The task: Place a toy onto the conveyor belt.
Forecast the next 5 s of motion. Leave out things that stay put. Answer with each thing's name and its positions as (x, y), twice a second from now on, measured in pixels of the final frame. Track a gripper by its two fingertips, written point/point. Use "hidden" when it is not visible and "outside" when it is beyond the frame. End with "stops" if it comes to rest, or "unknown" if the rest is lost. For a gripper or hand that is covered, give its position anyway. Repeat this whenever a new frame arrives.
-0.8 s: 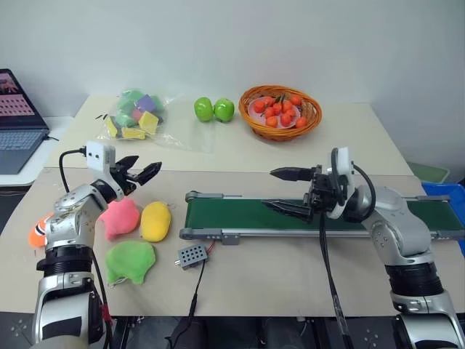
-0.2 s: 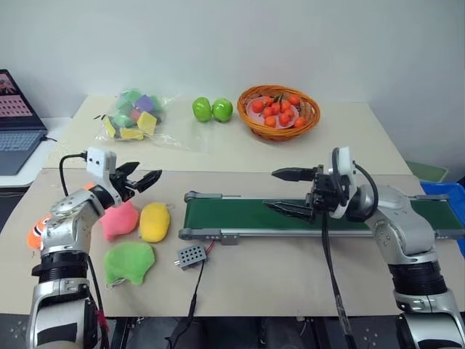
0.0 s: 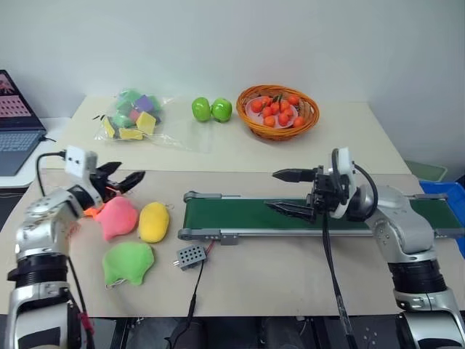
left gripper: (121, 162)/(145, 172) (44, 173)/(74, 177) (37, 215)/(63, 209) (39, 221)/(54, 229) (40, 227)/(44, 250) (43, 222)/(52, 244) (30, 254)/(40, 255) (23, 229)/(47, 229) (25, 215)/(59, 217) (33, 231)/(58, 231) (48, 226)/(61, 227)

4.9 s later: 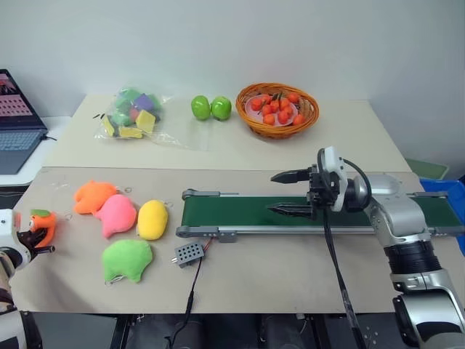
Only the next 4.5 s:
orange carrot plush with face: (41, 229) (113, 209) (184, 189) (210, 198) (227, 213) (267, 214) (310, 214) (357, 214) (397, 214) (421, 214)
left gripper: (33, 230)/(47, 230) (107, 208)/(115, 212) (181, 186)/(183, 194) (209, 191)/(205, 204) (224, 197)/(211, 218) (229, 176)/(216, 206) (210, 167)/(214, 199) (205, 155)/(215, 186) (214, 140)/(226, 174) (216, 137)/(228, 170)
right gripper: (270, 179)/(266, 207) (276, 177)/(270, 207) (282, 176)/(275, 206) (283, 178)/(275, 208) (283, 177)/(275, 207) (285, 177)/(278, 207) (287, 174)/(281, 205) (288, 165)/(283, 197) stops

